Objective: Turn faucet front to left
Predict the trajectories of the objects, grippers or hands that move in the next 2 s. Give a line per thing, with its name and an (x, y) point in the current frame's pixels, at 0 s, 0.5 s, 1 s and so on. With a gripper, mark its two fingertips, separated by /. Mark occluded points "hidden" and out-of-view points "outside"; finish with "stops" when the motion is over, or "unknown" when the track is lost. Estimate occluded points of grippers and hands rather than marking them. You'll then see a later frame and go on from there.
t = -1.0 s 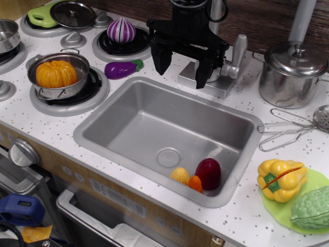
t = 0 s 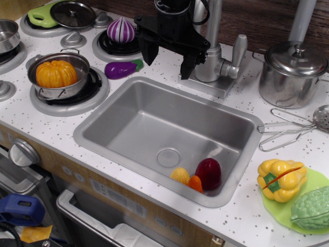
silver faucet spout: (208, 19) (206, 18) (203, 15) (198, 13) (193, 10)
black robot gripper: (149, 65)/(184, 80) (150, 56)/(185, 72) (150, 47)/(184, 63) (152, 42)/(185, 55) (154, 39)/(176, 48)

